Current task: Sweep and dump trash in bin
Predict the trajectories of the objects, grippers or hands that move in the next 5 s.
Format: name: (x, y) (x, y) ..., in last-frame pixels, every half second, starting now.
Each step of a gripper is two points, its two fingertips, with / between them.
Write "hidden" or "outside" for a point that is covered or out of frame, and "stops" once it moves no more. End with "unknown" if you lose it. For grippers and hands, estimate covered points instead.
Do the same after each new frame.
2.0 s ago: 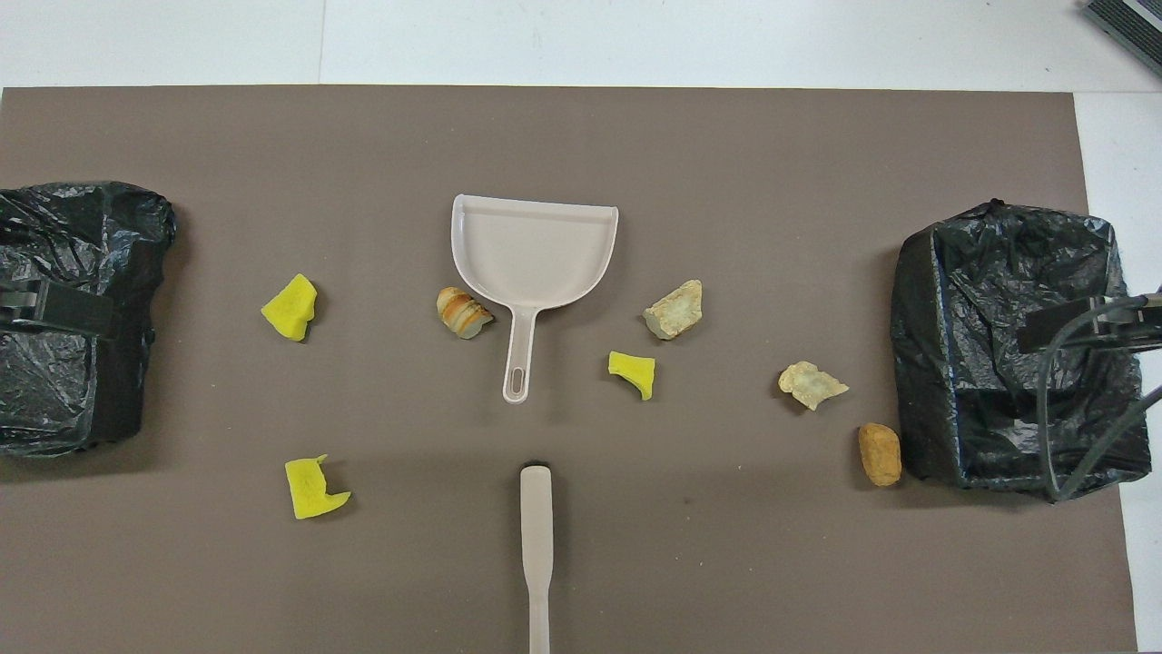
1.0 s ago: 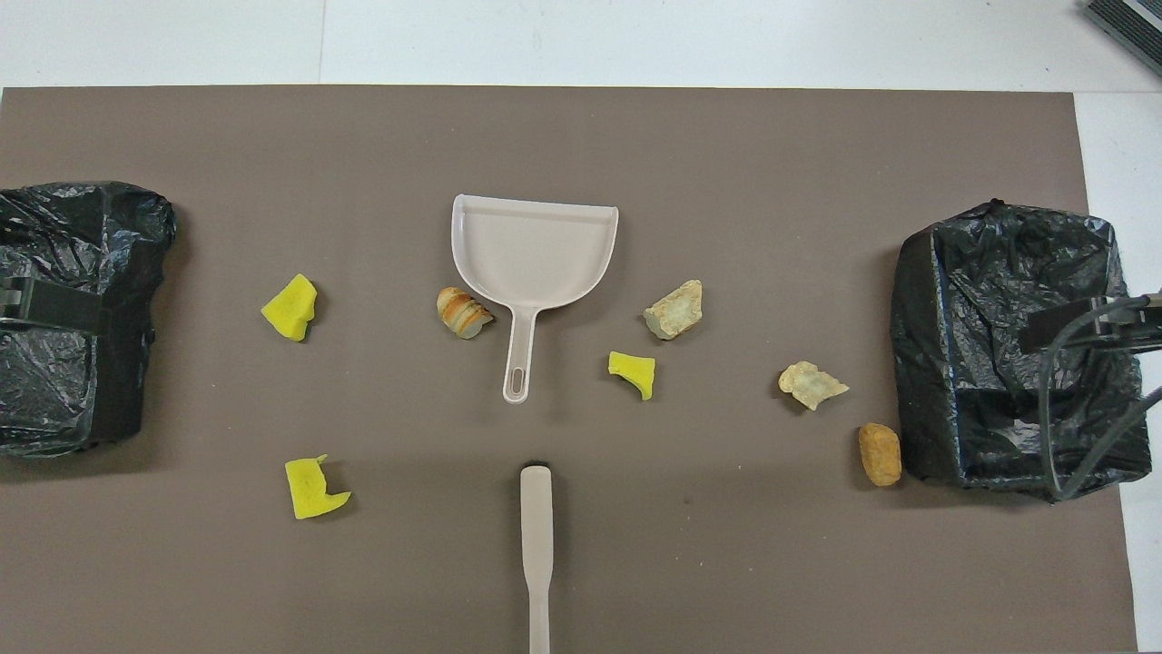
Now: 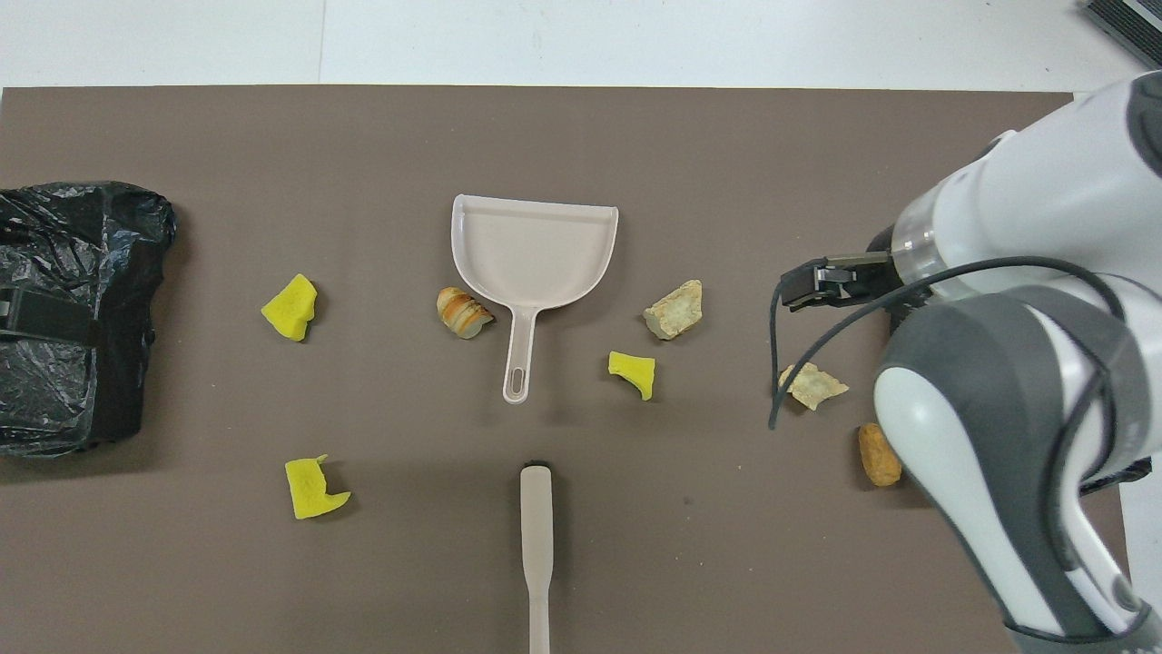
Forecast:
beige dustpan: (532, 282) (532, 282) (532, 282) (532, 282) (532, 285) (536, 278) (542, 271) (611, 246) (669, 299) (679, 353) (679, 376)
robot's left gripper: (85, 333)/outside (99, 343)/outside (169, 377)/(67, 367) (251, 412)/(161, 396) (294, 452)/(209, 432) (329, 492)/(243, 473) (377, 518)/(294, 500) (432, 561)/(351, 545) (506, 607)/(429, 602) (553, 630)/(480, 629) (565, 635)/(495, 636)
robot's right gripper: (880, 300)/(793, 300) (736, 303)/(659, 294) (624, 326)/(552, 314) (563, 344)/(495, 339) (557, 338)/(515, 337) (553, 338)/(526, 339) (565, 321)/(542, 323) (674, 301)/(651, 312) (756, 324)/(742, 345) (762, 355)/(757, 379) (759, 372)/(756, 396)

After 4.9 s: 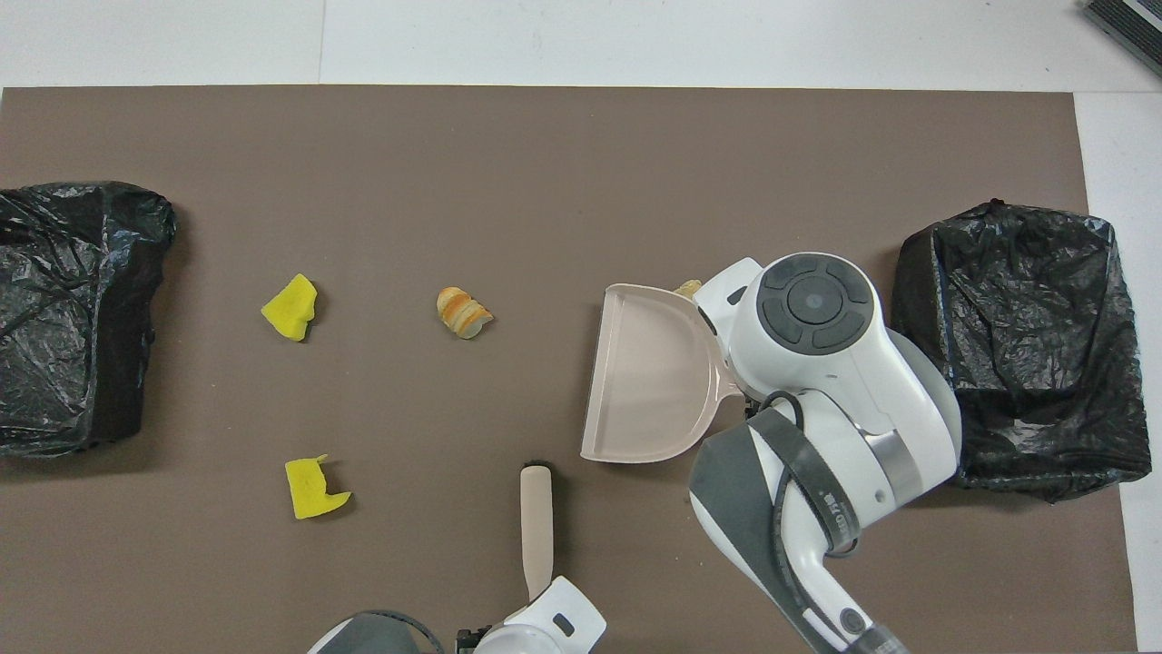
beige dustpan: (679, 376) (681, 376) (681, 376) (680, 377) (658, 386) (631, 401) (621, 412) stops
beige hand brush: (537, 570) (537, 570) (536, 570) (522, 572) (465, 555) (358, 536) (274, 535) (279, 552) (350, 535) (441, 518) (481, 489)
L-shaped yellow sponge scrap: (314, 489) (314, 489) (314, 489) (314, 489) (314, 489) (314, 489) (314, 489) (314, 489) (369, 462) (455, 447) (494, 443)
robot's left gripper: (565, 634)/(494, 635) (560, 638)/(503, 638) (545, 637)/(519, 637) (539, 642)/(519, 642) (487, 620)/(466, 623) (382, 587)/(360, 596) (301, 573)/(279, 587) (313, 593)/(292, 607) (377, 577)/(358, 589) (477, 565)/(457, 573) (516, 544)/(495, 549)
robot's right gripper: (758, 372)/(755, 396) (761, 372)/(757, 397) (761, 372)/(757, 397) (760, 373)/(757, 397) (739, 376)/(737, 401) (700, 387)/(699, 411) stops

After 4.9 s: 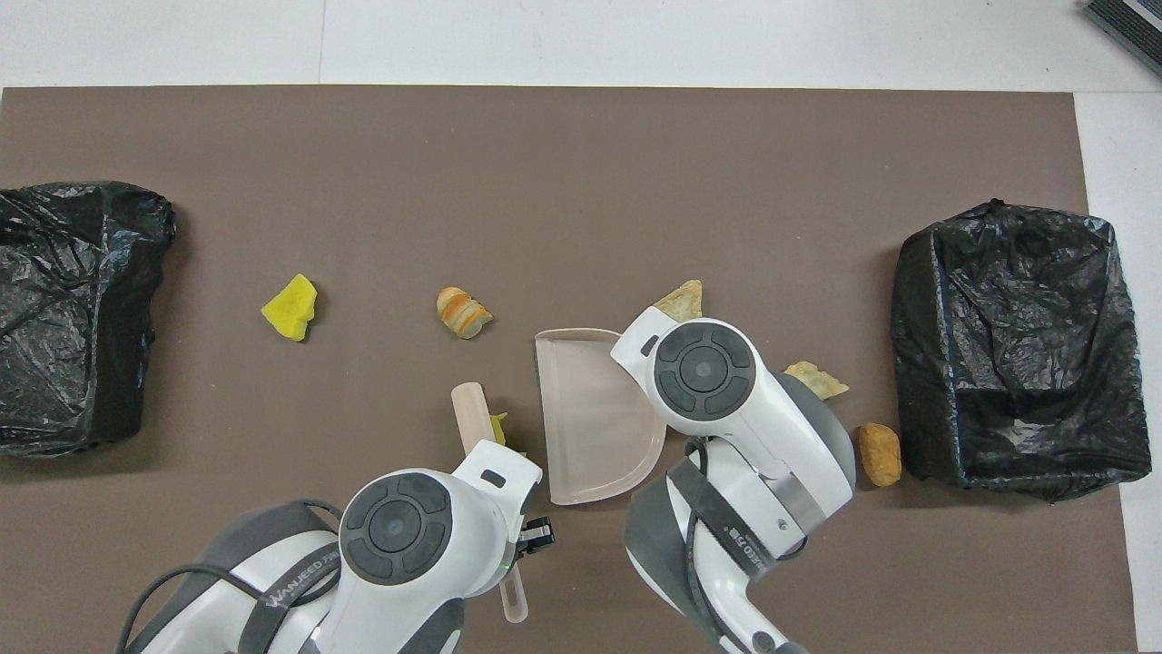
beige hand brush: (492, 500) (413, 423) (285, 356) (187, 315) (191, 310) (256, 318) (334, 336) (398, 367) (448, 402) (466, 432) (424, 473)
yellow sponge scrap: (290, 307) (290, 307) (290, 307) (290, 307) (290, 307) (319, 311) (385, 338) (451, 379) (505, 426) (543, 460) (547, 462)
L-shaped yellow sponge scrap: (494, 443) (494, 443) (494, 443) (494, 443) (494, 443) (494, 443) (494, 443) (497, 455) (507, 490) (514, 514) (514, 514)
striped croissant piece: (465, 312) (465, 312) (465, 312) (465, 312) (465, 312) (465, 312) (465, 312) (503, 349) (564, 412) (606, 456) (611, 458)
robot's left gripper: (517, 547)/(497, 554) (427, 478)/(405, 480) (279, 411)/(258, 409) (152, 368)/(132, 362) (168, 360)/(149, 353) (235, 363)/(218, 354) (305, 383)/(291, 371) (377, 418)/(365, 404) (466, 481)/(452, 468) (454, 480)/(435, 473) (431, 518)/(410, 519)

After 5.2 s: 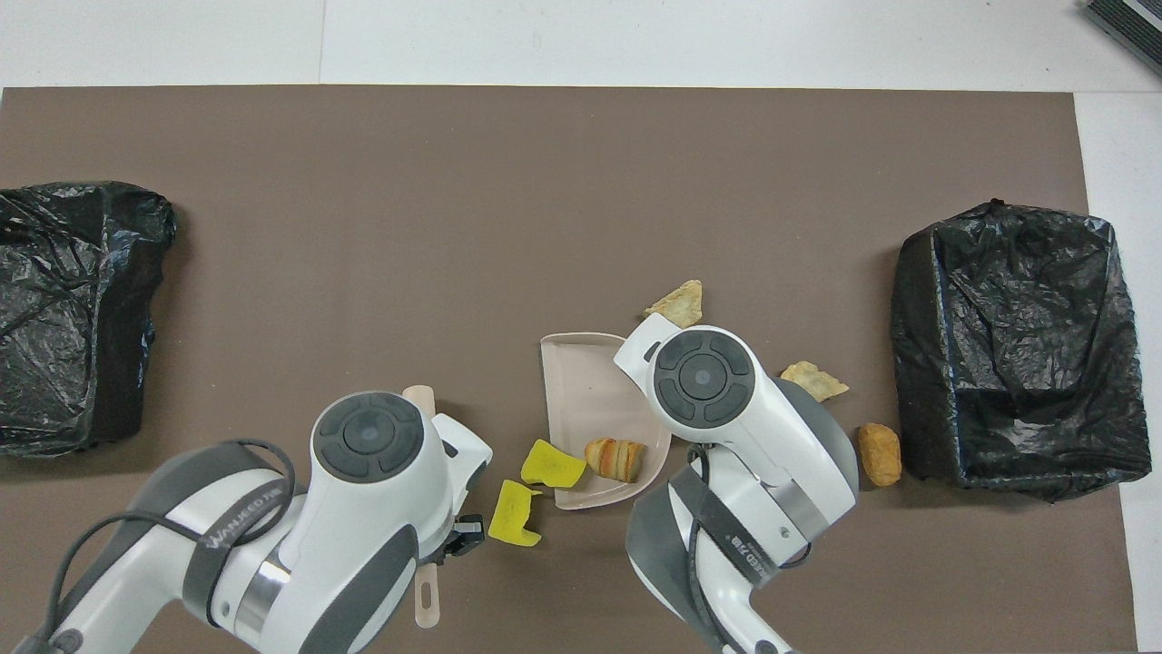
beige dustpan: (628, 418) (644, 421) (645, 421) (640, 420) (633, 416) (623, 410) (619, 400) (619, 393) (631, 379) (666, 360) (802, 338)
beige hand brush: (423, 505) (462, 555) (502, 558) (544, 523) (579, 483) (588, 445) (574, 425) (540, 398) (510, 395) (457, 419) (429, 487)
yellow sponge scrap: (552, 465) (579, 476) (581, 478) (595, 458) (602, 434) (603, 407) (584, 394) (580, 390) (586, 377) (621, 360) (760, 338)
L-shaped yellow sponge scrap: (514, 514) (514, 514) (526, 502) (554, 463) (581, 420) (592, 380) (584, 365) (574, 350) (581, 330) (618, 312) (752, 289)
striped croissant piece: (616, 460) (639, 461) (641, 463) (644, 456) (641, 447) (631, 442) (620, 437) (615, 430) (626, 417) (663, 402) (803, 381)
robot's left gripper: (436, 551)/(415, 554) (488, 601)/(468, 611) (536, 600)/(518, 612) (584, 558)/(567, 570) (624, 524)/(606, 532) (610, 492)/(590, 494) (589, 479)/(569, 479) (546, 452)/(525, 451) (521, 452)/(499, 451) (463, 470)/(441, 470) (429, 541)/(407, 542)
robot's right gripper: (701, 392)/(703, 416) (716, 382)/(722, 404) (715, 382)/(721, 405) (710, 381)/(716, 403) (707, 384)/(711, 407) (696, 381)/(699, 405) (693, 378)/(694, 402) (693, 371)/(695, 395) (709, 358)/(710, 383) (752, 335)/(754, 361) (908, 301)/(913, 328)

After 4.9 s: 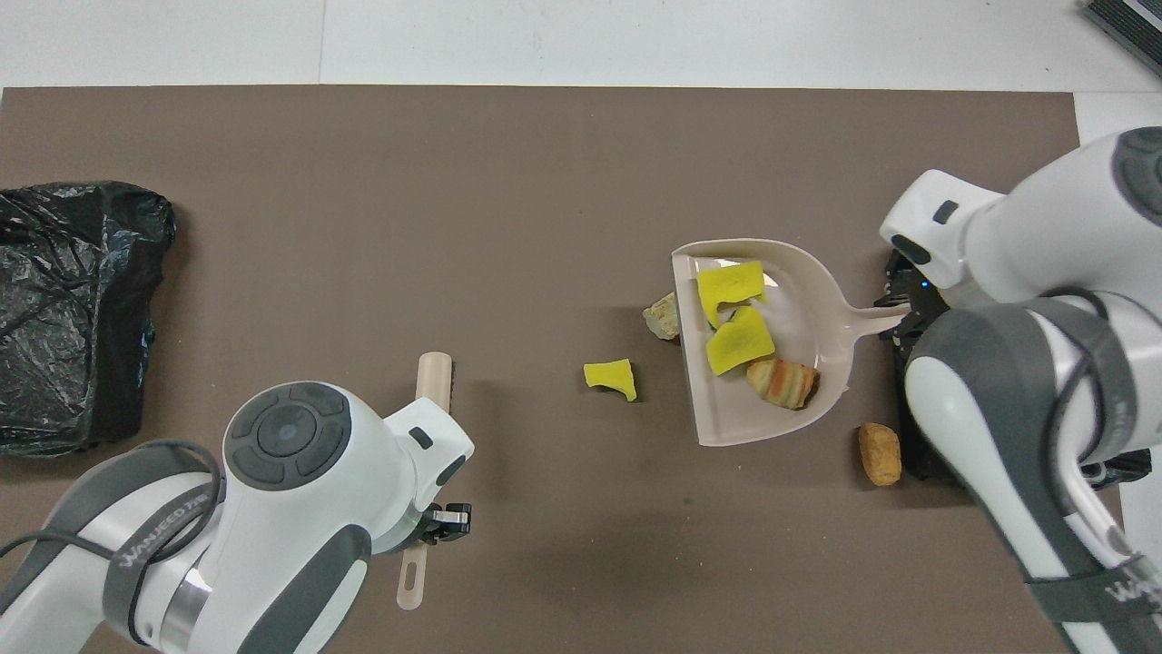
beige dustpan: (779, 340) (949, 326) (1074, 334) (1127, 329) (1146, 337) (1150, 333) (1074, 337) (941, 305) (834, 298) (688, 307) (552, 306)
beige hand brush: (423, 478) (468, 548) (485, 566) (491, 567) stops
yellow sponge scrap: (739, 340) (899, 329) (1023, 335) (1069, 330) (1078, 348) (1053, 354) hidden (1053, 354) hidden (1053, 354) (1053, 354)
L-shaped yellow sponge scrap: (730, 291) (896, 278) (1023, 285) (1088, 278) (1044, 303) (1058, 282) hidden (1058, 282) hidden (1058, 282) (1058, 282)
striped croissant piece: (782, 381) (934, 375) (1059, 383) (1066, 381) (993, 426) (1010, 440) (1010, 440) (1010, 440) hidden (1010, 440) (1010, 440)
robot's left gripper: (432, 531)/(410, 531) (479, 609)/(458, 611) (498, 627)/(478, 628) (504, 630)/(484, 632) (513, 628)/(469, 633) (512, 548)/(437, 560) (390, 439)/(303, 442) (255, 380)/(156, 370) (161, 328)/(60, 314) (157, 325)/(56, 310) (150, 322)/(48, 308)
robot's right gripper: (881, 305)/(886, 331) (1060, 306)/(1063, 333) outside outside outside outside outside (1068, 338)/(1055, 364) (919, 366)/(895, 378) (723, 368)/(698, 373) (561, 363)/(537, 362)

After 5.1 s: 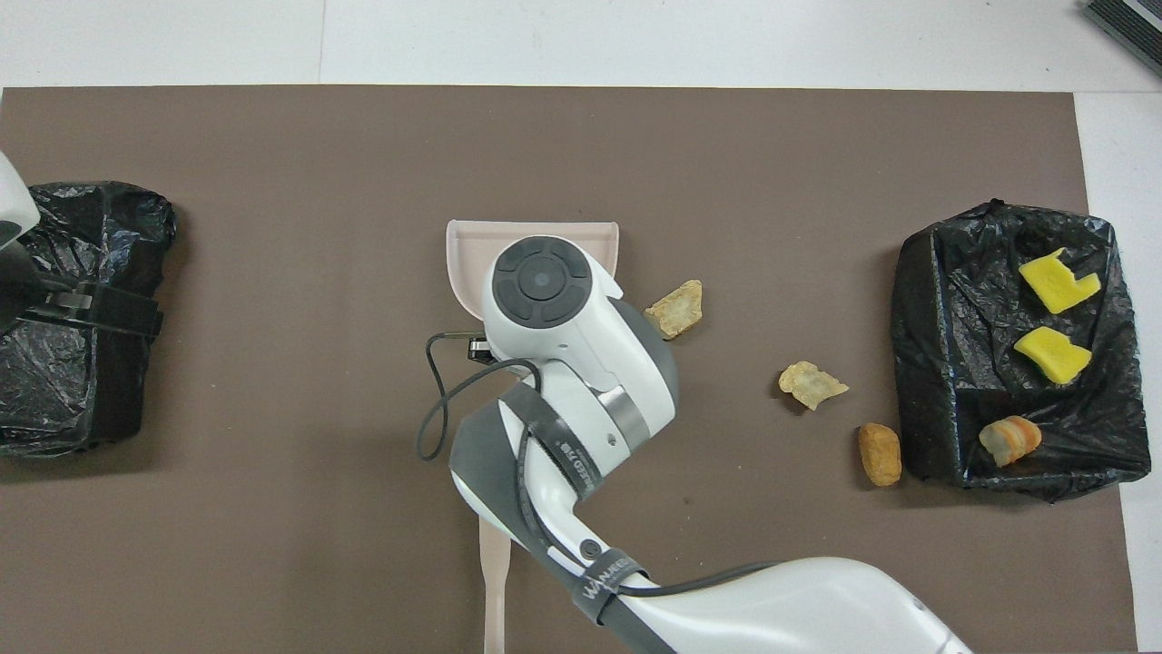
beige dustpan: (532, 305) (507, 300) stops
beige hand brush: (496, 567) (496, 567) (496, 567) hidden (496, 567) (496, 567) (496, 567) (504, 565) (538, 551) (647, 518) (777, 489)
robot's left gripper: (150, 321)/(48, 307) (151, 305)/(47, 293) (154, 309)/(49, 300) (154, 309)/(49, 301) (147, 308)/(41, 301) (146, 308)/(40, 301) (175, 300)/(71, 291) (297, 296)/(206, 286) (417, 296)/(335, 293) (490, 315)/(417, 313) (520, 341)/(451, 339)
robot's right gripper: (540, 361)/(517, 360) (525, 345)/(482, 344) (524, 386)/(452, 387) (508, 502)/(434, 500) (528, 587)/(457, 585) (535, 630)/(471, 627) (529, 634)/(478, 632) (515, 631)/(495, 631) (531, 620)/(510, 617) (653, 579)/(631, 573) (783, 539)/(761, 530)

